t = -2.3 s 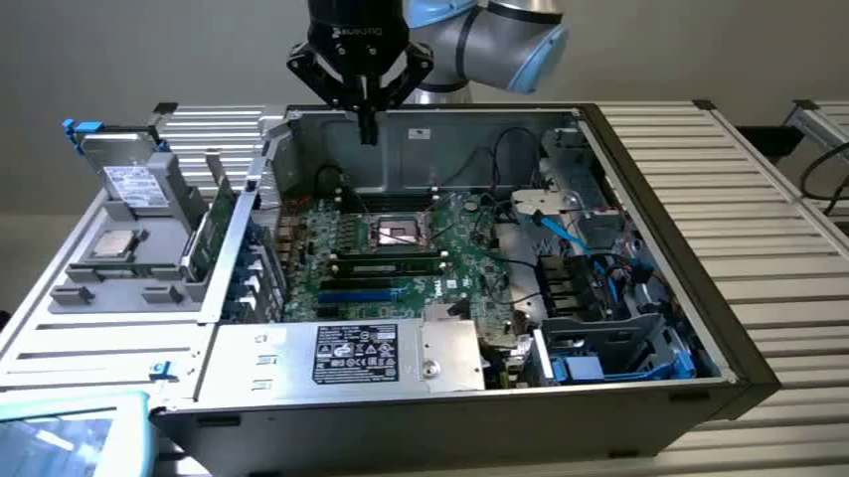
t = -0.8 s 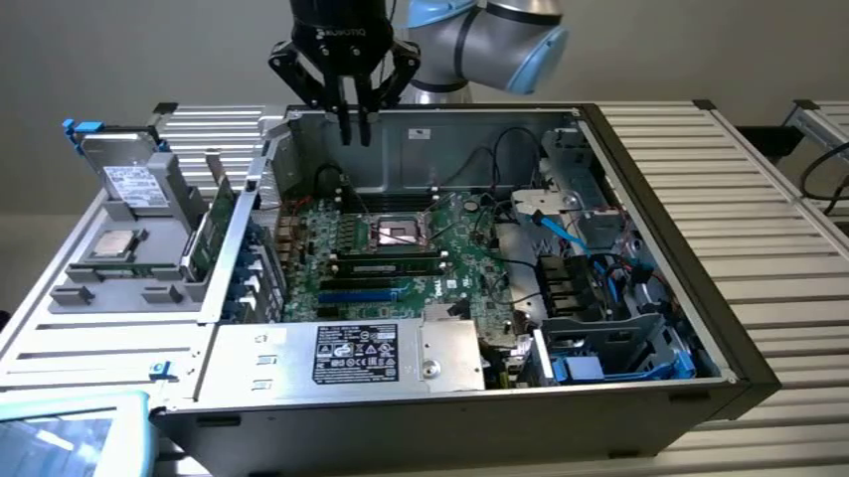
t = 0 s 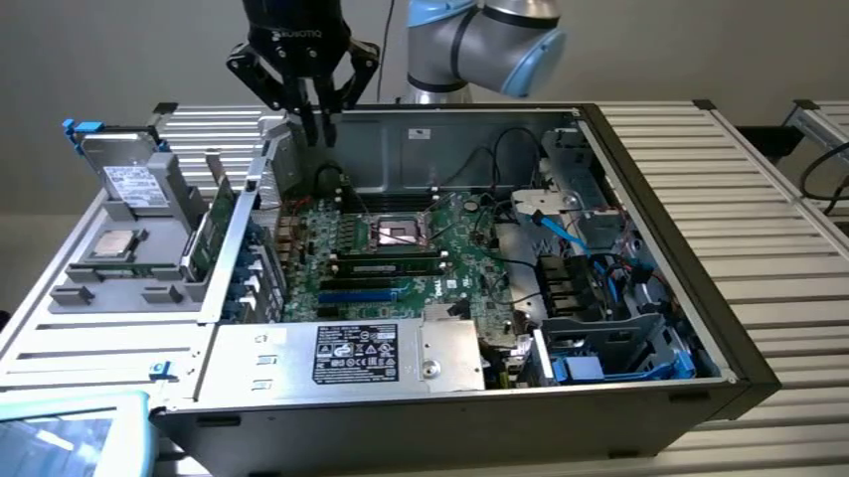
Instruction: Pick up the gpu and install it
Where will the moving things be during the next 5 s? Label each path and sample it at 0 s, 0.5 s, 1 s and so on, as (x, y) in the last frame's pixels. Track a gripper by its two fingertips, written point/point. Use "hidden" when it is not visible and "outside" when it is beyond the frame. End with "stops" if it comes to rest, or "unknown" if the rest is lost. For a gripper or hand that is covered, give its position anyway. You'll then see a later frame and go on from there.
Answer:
gripper: (332, 141)/(316, 141) (310, 142)/(293, 142) (292, 142)/(268, 142) (271, 143)/(246, 143) (249, 144)/(224, 144) (227, 144)/(203, 145) (206, 145)/(182, 145) (186, 145)/(162, 146) (171, 145)/(146, 145) stops

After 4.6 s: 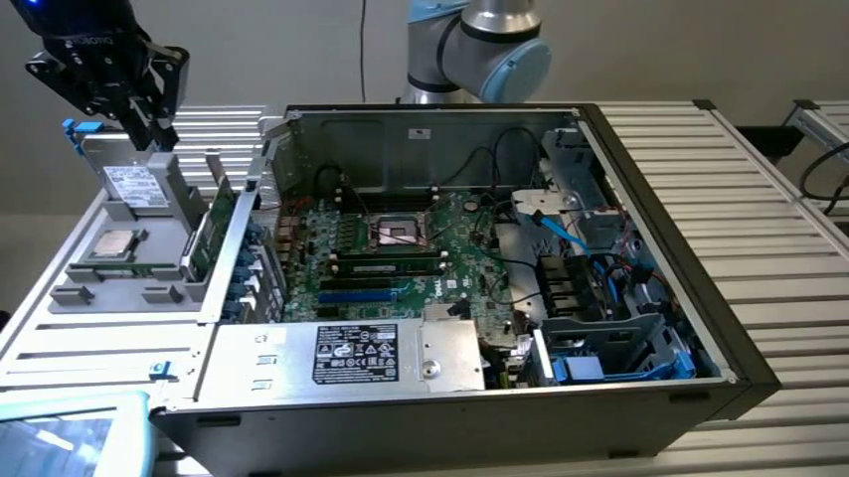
gripper: (170, 145)/(146, 145) (170, 145)/(146, 145) (171, 148)/(147, 148) (175, 155)/(151, 155) (178, 161)/(155, 162) (181, 168)/(158, 168) (184, 174)/(162, 175) (187, 180)/(165, 180) (191, 185)/(169, 185) (194, 189)/(172, 190) (196, 194)/(175, 194)

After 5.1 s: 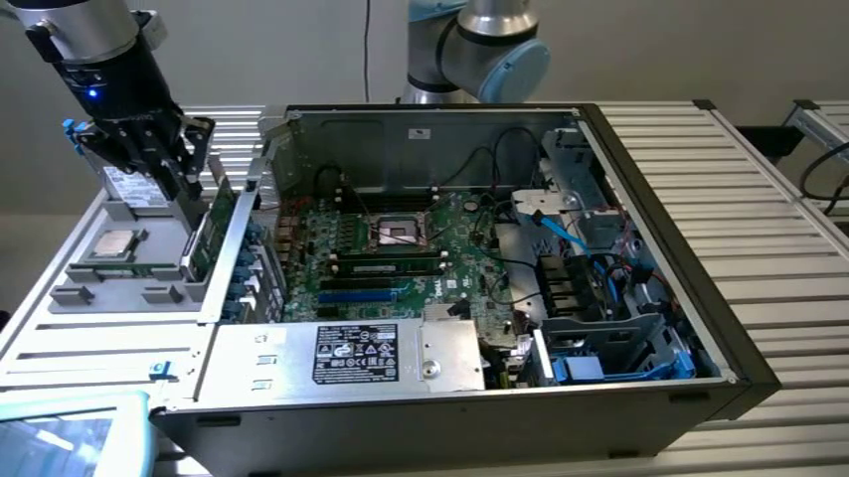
gripper: (196, 195)/(175, 195) (197, 200)/(176, 201) (199, 205)/(178, 206) (202, 211)/(181, 212) (208, 215)/(181, 217) (210, 220)/(183, 222) (213, 225)/(187, 227) stops

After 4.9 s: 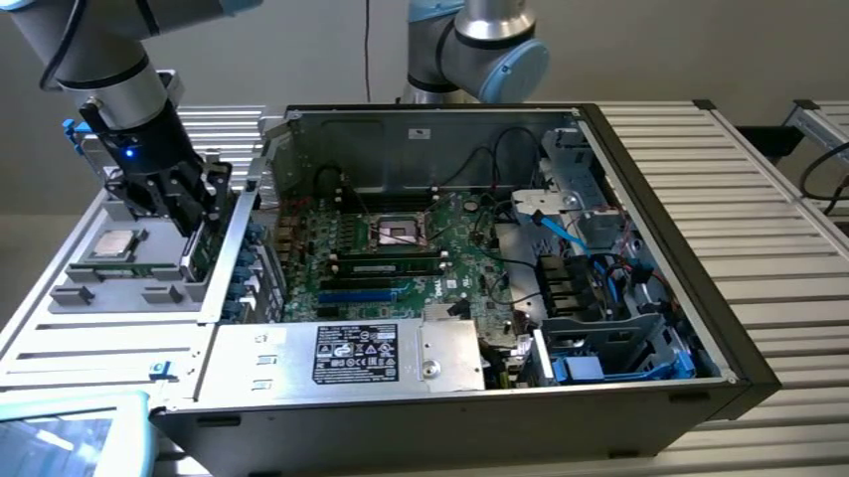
green graphics card: (210, 233) (210, 233) (210, 233) (210, 233) (203, 222) (196, 211) (189, 199) (182, 186) (175, 174) (167, 156) (158, 137)
gripper: (215, 230)/(189, 232) (214, 230)/(191, 232) (210, 231)/(195, 232) (210, 230)/(195, 231) (204, 219)/(189, 220) (198, 206)/(183, 207) (191, 192)/(175, 192) (184, 178)/(168, 179) (177, 164)/(160, 165) (169, 147)/(151, 148) (160, 129)/(142, 130)

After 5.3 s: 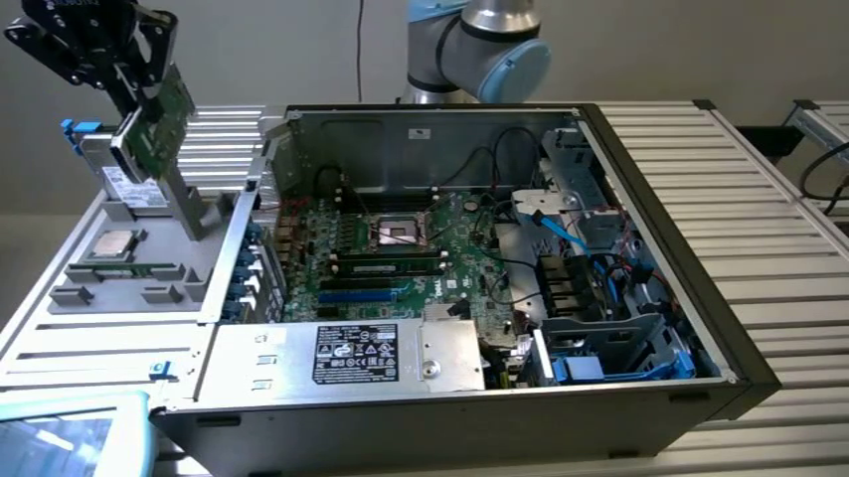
green graphics card: (153, 126) (142, 106) (134, 88) (126, 74) stops
gripper: (154, 117)/(136, 118) (144, 97)/(125, 97) (135, 77)/(115, 77) (128, 62)/(107, 63) (124, 56)/(104, 56) stops

